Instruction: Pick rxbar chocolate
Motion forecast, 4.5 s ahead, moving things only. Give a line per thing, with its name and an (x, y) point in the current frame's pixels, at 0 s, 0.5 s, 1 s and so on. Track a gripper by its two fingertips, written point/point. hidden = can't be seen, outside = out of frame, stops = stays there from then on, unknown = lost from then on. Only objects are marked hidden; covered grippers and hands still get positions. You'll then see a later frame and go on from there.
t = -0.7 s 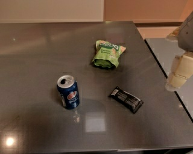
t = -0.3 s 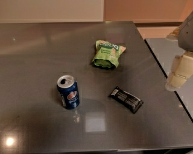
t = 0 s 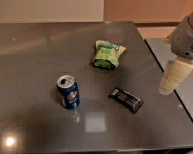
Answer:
black chocolate RXBAR: (126, 100) (126, 100) (126, 100) (126, 100) (126, 100) (126, 99) (126, 99) (127, 94) (133, 83) (139, 73)
robot gripper: (163, 92)/(162, 42) (150, 99)/(151, 52) (139, 104)/(142, 60) (132, 109)/(135, 66) (128, 113)/(132, 72) (126, 110)/(129, 81) (124, 105)/(126, 90) (126, 98)/(127, 89) (133, 86)/(134, 78) (139, 75)/(139, 67)

